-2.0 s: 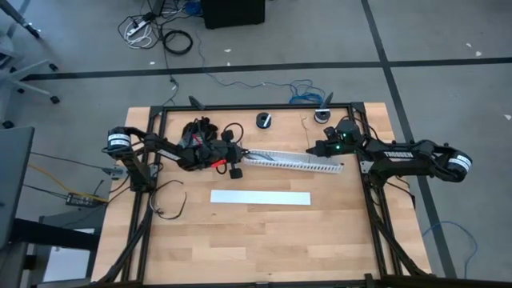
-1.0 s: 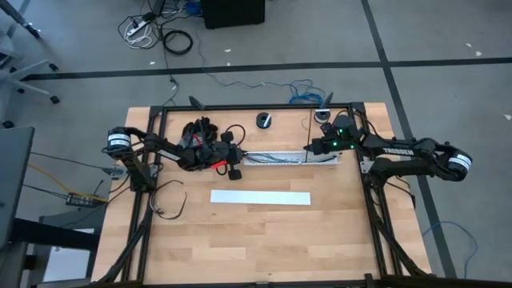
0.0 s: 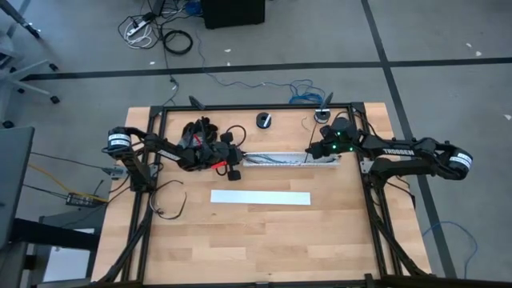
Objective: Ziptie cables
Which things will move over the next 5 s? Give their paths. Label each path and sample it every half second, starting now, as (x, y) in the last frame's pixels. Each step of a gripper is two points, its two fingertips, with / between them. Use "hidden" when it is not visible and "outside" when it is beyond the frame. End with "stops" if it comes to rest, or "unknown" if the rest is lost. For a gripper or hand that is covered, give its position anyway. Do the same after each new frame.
black zip tie: (312, 137) (311, 135) (309, 133) (304, 133) (298, 134) stops
robot's right gripper: (305, 151)/(305, 151) (306, 147)/(306, 147) (306, 147)/(306, 147) (302, 145)/(303, 145) (300, 142)/(304, 141) (296, 142)/(301, 139) (294, 141)/(297, 139) (297, 137)/(297, 136) stops

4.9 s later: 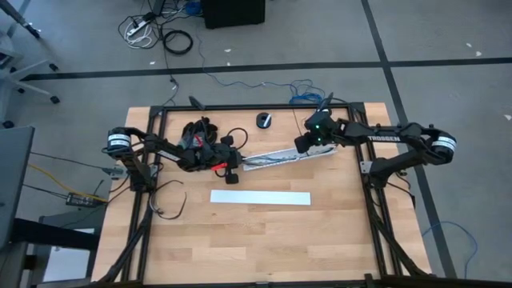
black zip tie: (300, 132) (299, 133) (300, 134) (299, 134) (298, 136) (302, 137) (305, 137) (307, 137) (306, 135) (302, 135) (295, 142)

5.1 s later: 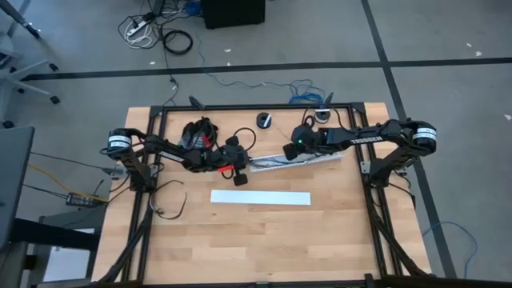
white slotted cable duct: (295, 158) (295, 160) (286, 163) (275, 167) (264, 171) stops
black zip tie: (294, 144) (292, 142) (286, 144) (279, 148) (271, 151) (269, 149) (269, 149) (269, 149) (269, 149) (269, 149) hidden
bundle of thin cables: (290, 162) (290, 163) (281, 167) (270, 171) (259, 175) stops
robot's left gripper: (253, 159)/(253, 159) (253, 159)/(253, 159) (246, 160)/(246, 160) (238, 171)/(238, 171) (217, 180)/(217, 180) (211, 177)/(211, 178) (212, 175)/(212, 178) (212, 169)/(213, 173) (246, 167)/(247, 170) (269, 154)/(270, 163) (282, 155)/(284, 165)
robot's right gripper: (294, 145)/(296, 144) (290, 150)/(298, 146) (290, 141)/(297, 137) (298, 140)/(305, 134) (299, 143)/(305, 136) (296, 159)/(298, 151) (294, 159)/(297, 151) (294, 159)/(297, 150) (307, 159)/(311, 147) (312, 154)/(317, 142) (313, 154)/(319, 142)

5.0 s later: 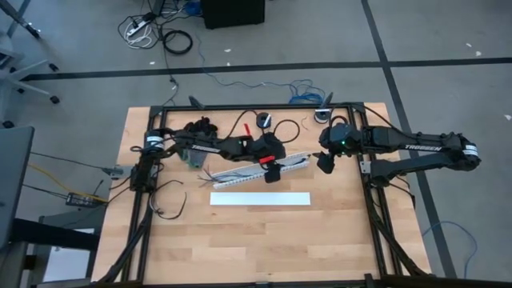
white slotted cable duct: (261, 170) (261, 170) (261, 170) (261, 170) (261, 170) (261, 170) (261, 170) (261, 170) (259, 171) (251, 174) (239, 178)
black zip tie: hidden (269, 149) (269, 149) (269, 149) hidden hidden hidden hidden hidden hidden (239, 154)
bundle of thin cables: (256, 173) (256, 173) (256, 173) (256, 173) (256, 173) (256, 173) (256, 173) (256, 173) (255, 174) (248, 175) (236, 180)
robot's left gripper: (282, 155)/(284, 165) (287, 144)/(290, 153) (291, 142)/(295, 152) (293, 142)/(297, 152) (292, 147)/(295, 161) (286, 151)/(289, 167) (285, 154)/(288, 169) (284, 158)/(287, 173) (280, 162)/(282, 173) (272, 171)/(273, 181) (261, 173)/(262, 184)
robot's right gripper: (313, 154)/(319, 142) (314, 155)/(320, 143) (315, 155)/(320, 143) (315, 156)/(320, 143) (316, 156)/(321, 144) (316, 156)/(321, 144) (316, 156)/(321, 144) (316, 156)/(321, 144) (317, 156)/(322, 144) (317, 176)/(319, 164) (306, 192)/(307, 180)

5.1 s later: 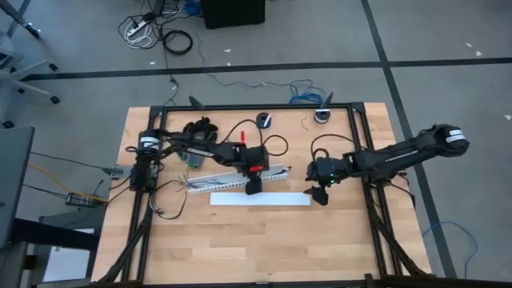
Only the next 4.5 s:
flat white duct cover: (260, 198) (260, 198) (260, 198) (260, 198) (260, 198) (260, 198) (261, 199) (264, 200) (280, 198) (293, 196)
robot's left gripper: (259, 173)/(261, 184) (250, 176)/(252, 187) (252, 176)/(253, 187) (253, 175)/(254, 187) (254, 175)/(255, 186) (254, 175)/(255, 186) (254, 175)/(255, 186) (253, 175)/(254, 186) (252, 175)/(253, 187) (250, 177)/(250, 188)
robot's right gripper: (304, 192)/(305, 180) (288, 199)/(289, 187) (283, 202)/(285, 188) (280, 202)/(282, 183) (281, 207)/(282, 189) (282, 210)/(283, 193) (283, 209)/(284, 196) (284, 209)/(285, 197) (296, 205)/(296, 192) (318, 201)/(319, 189)

